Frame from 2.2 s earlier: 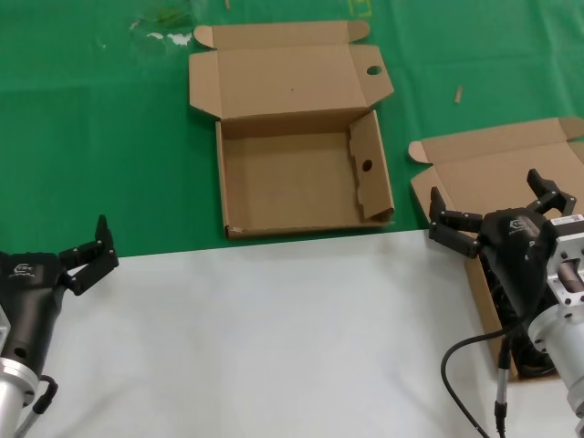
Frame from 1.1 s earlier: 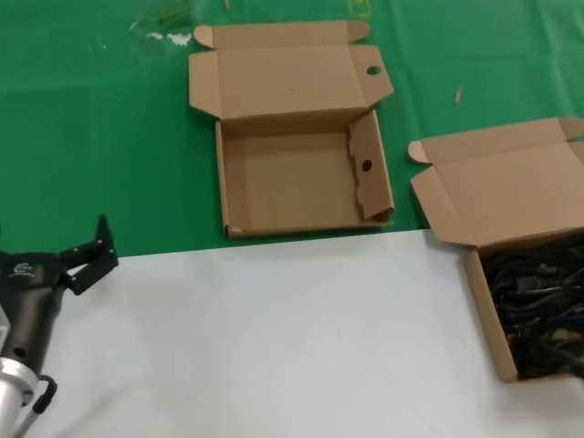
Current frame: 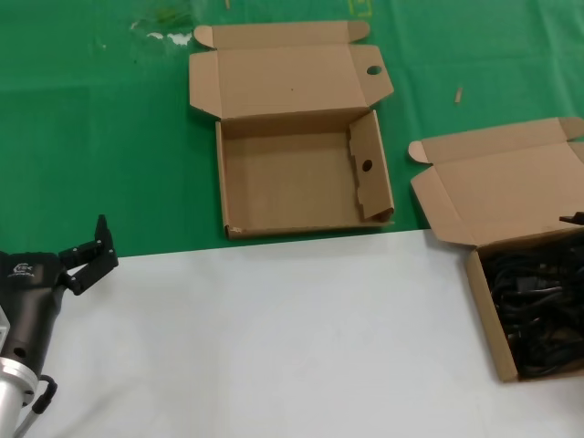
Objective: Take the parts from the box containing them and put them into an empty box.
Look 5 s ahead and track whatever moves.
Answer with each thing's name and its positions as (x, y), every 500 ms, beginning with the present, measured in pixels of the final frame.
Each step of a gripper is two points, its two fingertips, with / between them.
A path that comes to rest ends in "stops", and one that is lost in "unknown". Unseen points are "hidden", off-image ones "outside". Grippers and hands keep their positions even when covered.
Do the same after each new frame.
bundled black power cable: (546, 292) (545, 290) (545, 283) (524, 250) (451, 191) (296, 165) (289, 166) (277, 185) stops
robot's right gripper: (560, 310)/(568, 223) (547, 305)/(552, 238) (545, 296)/(548, 263) (548, 274)/(551, 257) (442, 198)/(445, 182) (298, 172)/(298, 158) (285, 173)/(284, 158) (287, 180)/(284, 151) (292, 195)/(287, 137) (297, 205)/(291, 129) (299, 209)/(302, 124)

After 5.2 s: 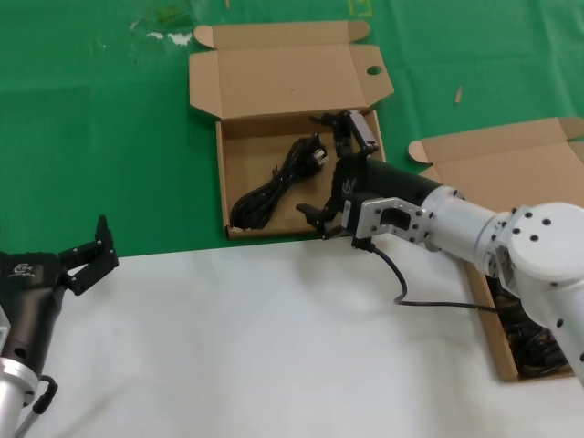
robot's right gripper: (300, 208)/(314, 122) (312, 203)/(353, 122) (338, 198)/(402, 131) (377, 194)/(460, 148) (427, 193)/(520, 172) (436, 193)/(529, 175) stops

